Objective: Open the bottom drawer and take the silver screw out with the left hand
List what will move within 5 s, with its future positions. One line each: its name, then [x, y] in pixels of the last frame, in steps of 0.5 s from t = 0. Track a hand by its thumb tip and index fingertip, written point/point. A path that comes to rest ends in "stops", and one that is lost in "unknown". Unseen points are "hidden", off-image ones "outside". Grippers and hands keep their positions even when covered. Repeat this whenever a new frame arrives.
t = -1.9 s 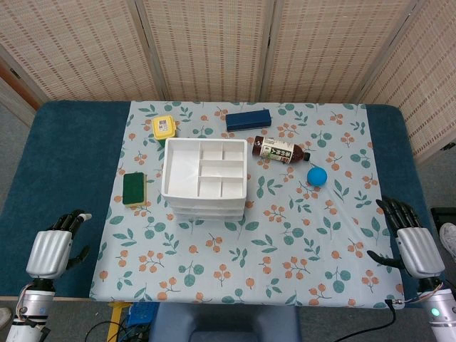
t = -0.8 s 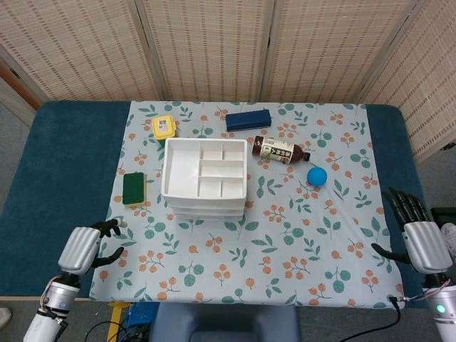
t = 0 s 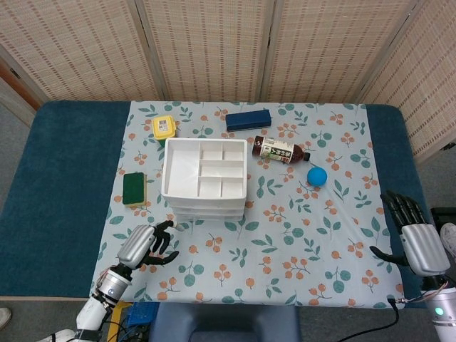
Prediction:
left robot hand: [178, 252]/[182, 229] [207, 260]/[212, 226] [223, 258]/[219, 223] [224, 250]/[217, 217] [224, 245]/[216, 214] [226, 241]/[215, 213] [226, 238]/[214, 213] [225, 233]/[216, 211] [224, 231]/[217, 211] [223, 234]/[214, 214] [222, 242]/[208, 219]

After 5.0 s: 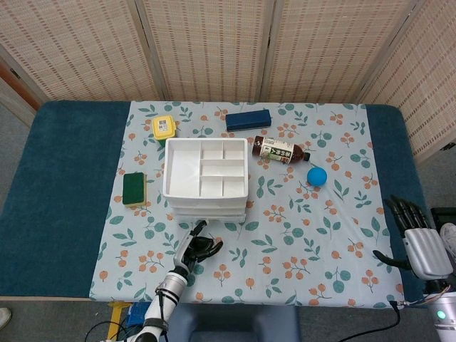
clear plastic bottom drawer: [209, 204] [209, 204] [209, 204] [209, 204] [209, 204] [209, 204] [209, 204] [209, 205] [209, 208] [209, 216] [209, 222]
left robot hand: [222, 242]/[208, 219] [217, 247]/[199, 221] [209, 247]/[204, 228] [202, 249]/[199, 222] [200, 246]/[195, 215] [202, 244]/[198, 212] [204, 243]/[201, 212] [202, 241]/[202, 213] [203, 244]/[204, 219] [201, 251]/[204, 228] [202, 258]/[204, 234]
right robot hand: [373, 252]/[385, 199] [373, 252]/[384, 199] [373, 252]/[384, 199] [374, 250]/[386, 198] [380, 247]/[395, 195] [383, 247]/[399, 195] stops

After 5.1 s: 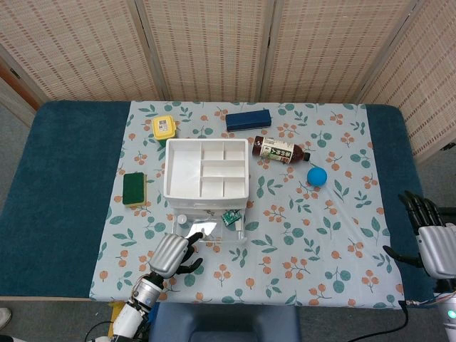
silver screw: [204, 209] [200, 216] [203, 217] [199, 219] [198, 220] [197, 220] [197, 220] [197, 220] hidden hidden hidden
left robot hand: [202, 259]/[204, 235] [200, 264]/[204, 240] [200, 267]/[203, 244] [200, 269]/[205, 242] [195, 264]/[205, 236] [188, 252]/[201, 232] [187, 242]/[204, 226] [192, 238]/[207, 225] [202, 238]/[213, 225] [206, 236]/[215, 225] [207, 234]/[215, 225]
right robot hand: [383, 247]/[399, 195] [384, 247]/[400, 196] [384, 247]/[400, 196] [385, 247]/[400, 195] [387, 245]/[404, 193] [391, 244]/[409, 191] [393, 244]/[411, 191] [394, 244]/[413, 190] [395, 245]/[414, 191] stops

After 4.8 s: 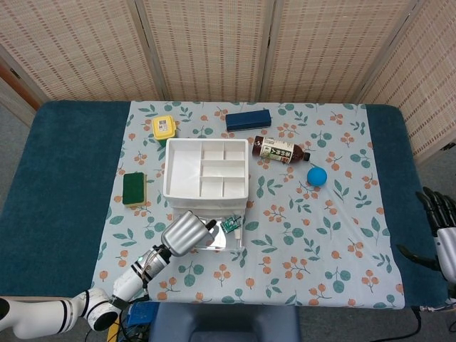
left robot hand: [207, 235]/[215, 225] [207, 233]/[215, 225] [207, 231]/[213, 224] [206, 230]/[212, 223] [205, 228]/[210, 222] [206, 228]/[211, 223] [206, 229]/[211, 224] [206, 228]/[211, 223] [203, 227]/[209, 221] [181, 230]/[187, 220] [151, 233]/[156, 221]

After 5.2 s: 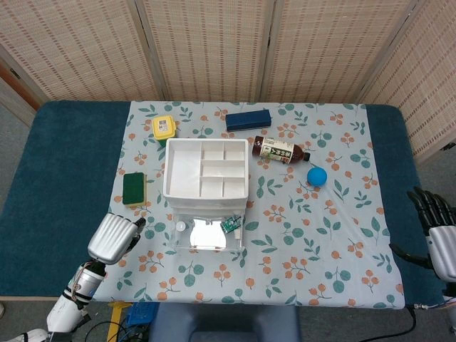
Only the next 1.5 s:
left robot hand: [140, 234]/[144, 222] [141, 248]/[147, 232] [129, 245]/[134, 218] [90, 237]/[88, 203]
right robot hand: [390, 244]/[408, 192] [390, 245]/[408, 192] [388, 247]/[406, 193] [383, 250]/[395, 197]

